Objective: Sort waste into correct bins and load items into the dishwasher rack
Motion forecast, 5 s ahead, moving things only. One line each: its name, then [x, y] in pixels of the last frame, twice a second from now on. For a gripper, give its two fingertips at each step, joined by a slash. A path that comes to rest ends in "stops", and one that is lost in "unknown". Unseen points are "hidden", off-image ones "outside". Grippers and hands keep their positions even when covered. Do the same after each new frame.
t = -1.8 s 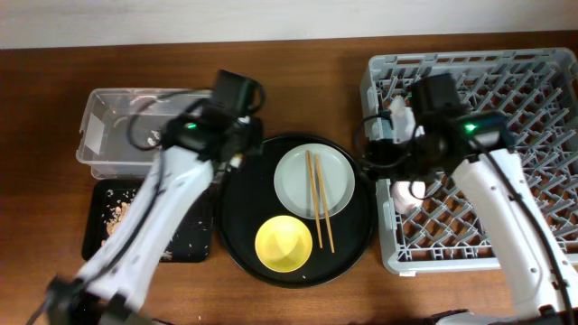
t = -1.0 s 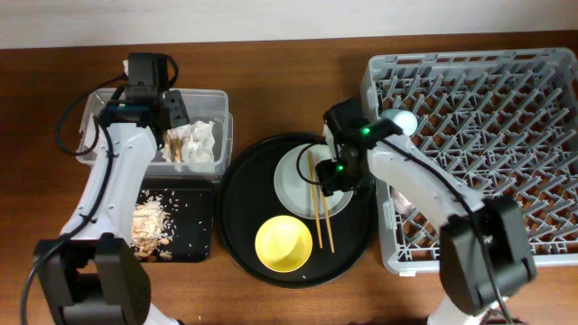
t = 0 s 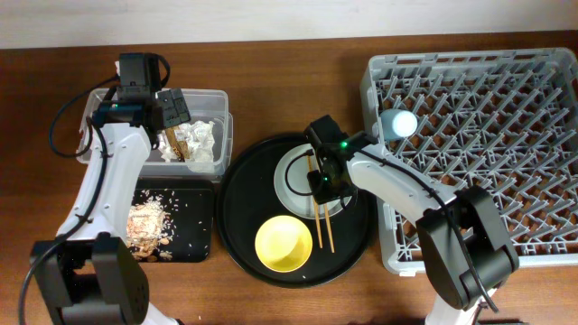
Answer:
wooden chopstick: [325, 203] [331, 202] [383, 140] [456, 142] [447, 138] [440, 157] stops
wooden chopstick: [314, 200] [314, 200] [314, 200] [314, 200] [314, 200] [314, 200] [314, 200] [319, 200] [336, 176] [431, 139] [439, 136]
robot's right gripper: [319, 195]/[333, 191] [326, 195]/[327, 195] [379, 142]/[379, 141] [452, 131]/[453, 131] [441, 133]/[446, 133] [406, 140]/[419, 141] [308, 185]/[328, 181] [313, 195]/[326, 193] [321, 184]/[321, 184] [436, 129]/[436, 129] [443, 125]/[448, 125]

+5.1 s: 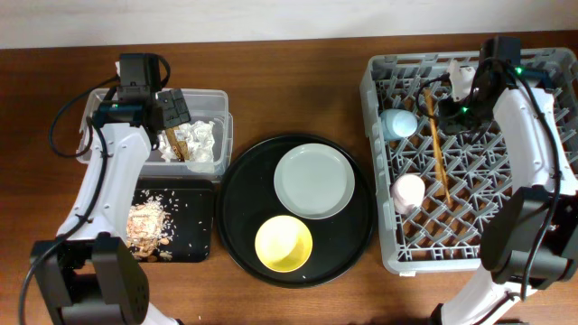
wooden chopstick: [435, 137] [423, 143] stops
yellow bowl: [284, 244] [284, 244] [284, 244] [283, 245] [282, 247] [285, 245] [283, 244] [290, 245] [290, 245] [289, 246] [331, 176]
robot's right gripper: [440, 126]/[450, 125] [367, 161]/[395, 164] [265, 230]/[298, 210] [256, 246]/[264, 240] [265, 267]/[278, 259] [256, 263]/[271, 253] [260, 268]/[272, 260] [270, 263]/[270, 263] [252, 248]/[268, 236] [263, 271]/[274, 262] [268, 257]/[268, 256]

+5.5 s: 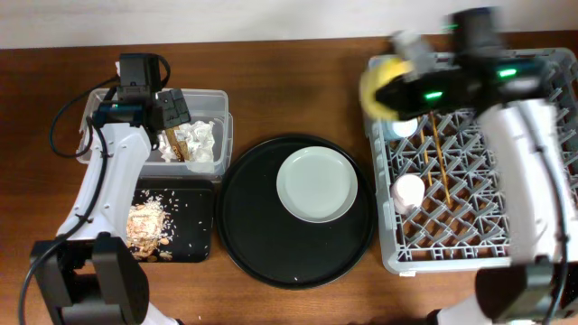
yellow bowl: [384, 88] [434, 77] [444, 90] [451, 99] [454, 101] [455, 102] [455, 102] [455, 102] [455, 102] hidden hidden
pale grey plate: [317, 184] [317, 184] [317, 184] [317, 184] [317, 184] [317, 184] [317, 184] [321, 179] [342, 153] [379, 129] [406, 132]
robot's right gripper: [376, 97]/[376, 97] [440, 76]/[440, 76] [456, 95]/[456, 98] [484, 108]/[490, 130] [374, 125]/[417, 121] [284, 186]/[305, 175] [274, 201]/[290, 193] [283, 207]/[284, 207] [284, 198]/[284, 197] [383, 136]/[384, 136] [438, 129]/[438, 129]

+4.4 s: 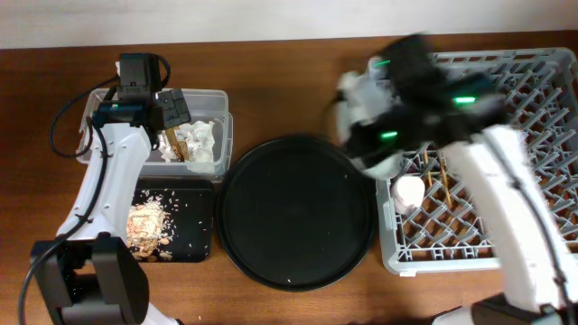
pale grey plate: [373, 128] [401, 131] [429, 134] [440, 135] stops
robot's right gripper: [349, 147]/[349, 147] [443, 126]/[443, 126] [429, 134]/[435, 131] [451, 119]/[471, 123] [404, 99]/[450, 98] [359, 113]/[406, 104] [409, 117]/[473, 94] [417, 204]/[476, 185] [399, 197]/[445, 190] stops

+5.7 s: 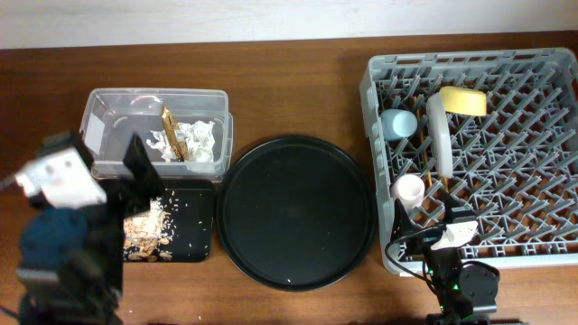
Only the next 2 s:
robot's left gripper: [74, 161]/[138, 140] [128, 208]/[172, 193] [142, 211]/[187, 202] [144, 209]/[191, 205] [144, 209]/[192, 205]

